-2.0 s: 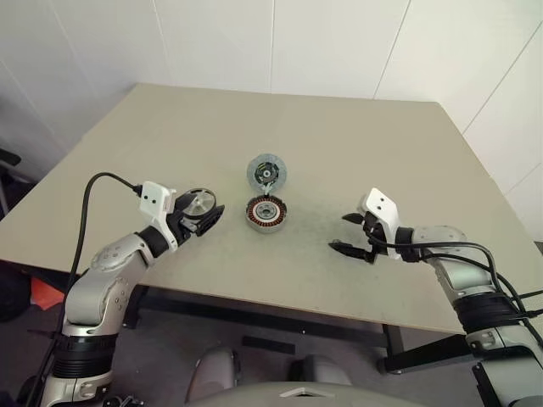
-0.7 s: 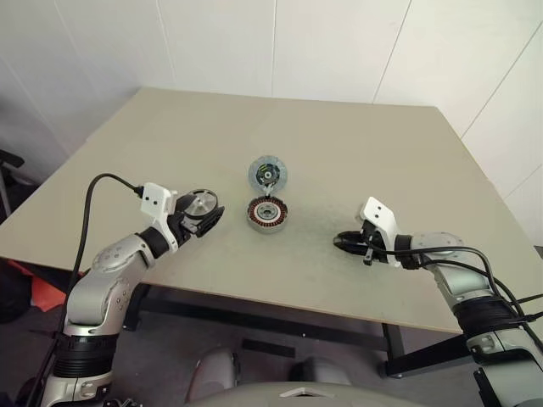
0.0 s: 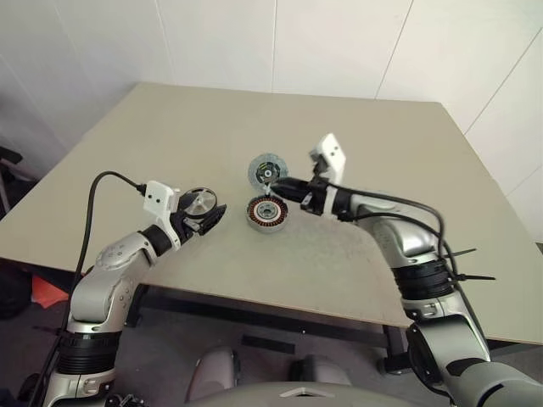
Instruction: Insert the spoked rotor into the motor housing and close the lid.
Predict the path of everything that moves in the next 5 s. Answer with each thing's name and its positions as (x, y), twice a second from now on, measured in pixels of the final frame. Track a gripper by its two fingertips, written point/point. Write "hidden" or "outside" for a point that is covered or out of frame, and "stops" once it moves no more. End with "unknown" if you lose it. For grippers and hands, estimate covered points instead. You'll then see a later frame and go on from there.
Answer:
left gripper: (199, 193)/(227, 204) (199, 194)/(226, 205) (200, 196)/(228, 207) (200, 197)/(228, 207) (200, 197)/(228, 207) (200, 197)/(228, 207) (203, 198)/(231, 209) (203, 198)/(231, 209) (182, 199)/(208, 200) (169, 200)/(187, 187) (165, 194)/(174, 185)
right gripper: (269, 187)/(274, 182) (264, 204)/(269, 199) (261, 215)/(266, 207) (259, 217)/(269, 198) (260, 209)/(268, 196) (260, 206)/(266, 202) (263, 209)/(267, 203) (257, 198)/(262, 196) (261, 190)/(266, 187) (264, 183)/(269, 180) (269, 184)/(274, 180)

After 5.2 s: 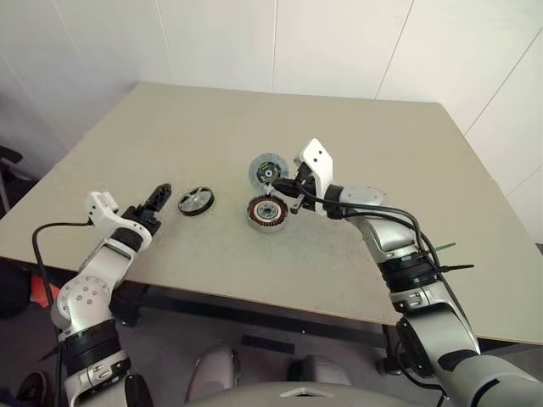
spoked rotor: (196, 201) (198, 202) (200, 202) (201, 202) (200, 201) (201, 202) (204, 201) (228, 197) (263, 194) (271, 196) (271, 202)
left gripper: (164, 192)/(169, 184) (172, 197)/(176, 190) (182, 207)/(185, 200) (188, 212)/(190, 204) (189, 209)/(192, 200) (197, 208)/(200, 199) (198, 208)/(200, 201) (220, 203)/(223, 197) (253, 199)/(256, 192) (259, 202)/(262, 195) (251, 206)/(255, 198)
right gripper: (271, 184)/(276, 180) (271, 184)/(276, 180) (271, 184)/(276, 180) (271, 184)/(277, 180) (271, 184)/(276, 180) (271, 184)/(276, 180) (273, 184)/(278, 180) (275, 182)/(279, 178) (297, 175)/(302, 171) (330, 175)/(335, 172) (323, 178)/(328, 174)

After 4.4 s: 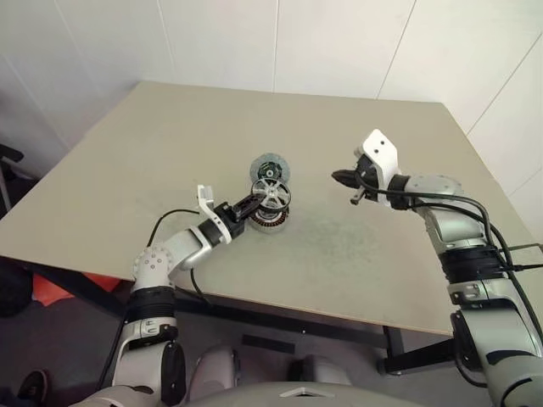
spoked rotor: (271, 195) (271, 201) (271, 206) (272, 209) (271, 209) (269, 209) (271, 209) (267, 209) stops
left gripper: (260, 202)/(264, 195) (253, 205)/(256, 197) (245, 208)/(249, 200) (233, 210)/(237, 200) (231, 202)/(236, 194) (234, 209)/(239, 202) (236, 210)/(241, 203) (234, 206)/(239, 199) stops
right gripper: (332, 175)/(336, 171) (325, 177)/(329, 174) (318, 180)/(322, 176) (304, 186)/(309, 183) (280, 204)/(285, 201) (283, 207)/(286, 203) (288, 210)/(287, 198) (293, 229)/(289, 204) (291, 227)/(285, 205) (289, 225)/(281, 205) (287, 222)/(278, 204)

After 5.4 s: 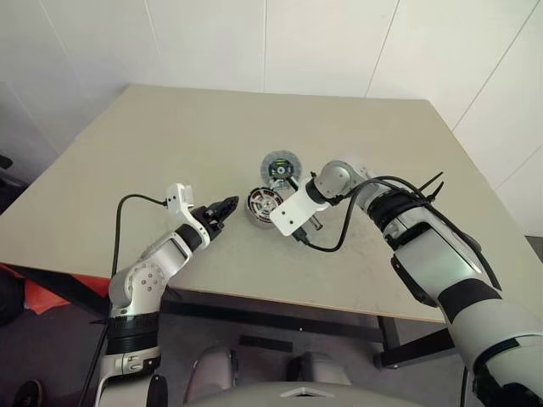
grey motor lid: (281, 170) (282, 172) (300, 191) (309, 206) (296, 192) (298, 192) (298, 192) (284, 184) (271, 190) (266, 195) (264, 196)
left gripper: (233, 203)/(238, 197) (233, 203)/(238, 197) (235, 207)/(240, 201) (235, 211)/(240, 204) (238, 213)/(243, 206) (198, 190)/(213, 189) (198, 176)/(214, 178) (198, 178)/(214, 181) (198, 180)/(214, 182) (201, 183)/(217, 185) (202, 185)/(219, 188)
right gripper: (286, 220)/(278, 204) (274, 220)/(270, 201) (264, 217)/(269, 195) (258, 211)/(271, 191) (243, 203)/(260, 192) (279, 160)/(294, 145) (311, 187)/(312, 170) (284, 192)/(291, 174) (270, 195)/(278, 178) (264, 197)/(271, 181) (257, 195)/(269, 178)

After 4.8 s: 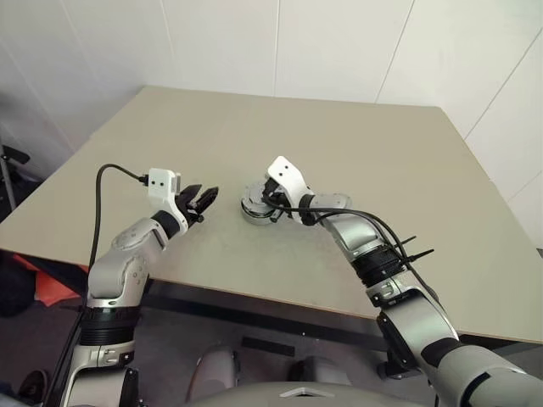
grey motor lid: (264, 197) (263, 194) (262, 197) (261, 197) (256, 202) (255, 205) (257, 206) (257, 207) stops
left gripper: (202, 185)/(219, 187) (202, 186)/(219, 188) (201, 186)/(218, 188) (200, 186)/(217, 188) (200, 192)/(216, 195) (203, 195)/(219, 199) (206, 196)/(222, 200) stops
right gripper: (261, 198)/(268, 182) (251, 191)/(271, 172) (253, 198)/(272, 181) (250, 200)/(269, 182) (244, 204)/(263, 187) (244, 207)/(262, 190) (246, 210)/(263, 191) (246, 211)/(264, 192) (249, 213)/(265, 192) stops

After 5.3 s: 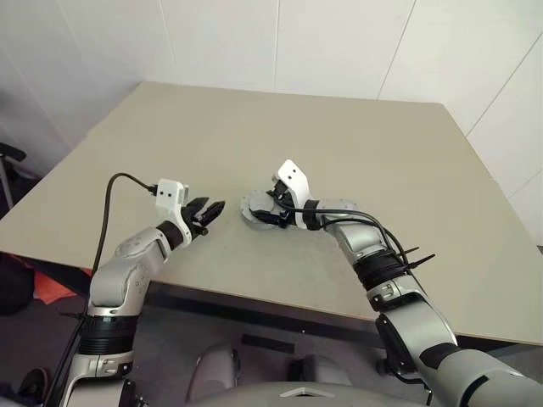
left gripper: (210, 198)/(226, 201) (210, 198)/(226, 202) (209, 199)/(224, 203) (209, 199)/(224, 203) (209, 199)/(225, 203) (209, 200)/(225, 203) (213, 201)/(229, 204) (222, 192)/(234, 193) (233, 178)/(239, 176) (250, 201)/(254, 197) (252, 204)/(256, 199)

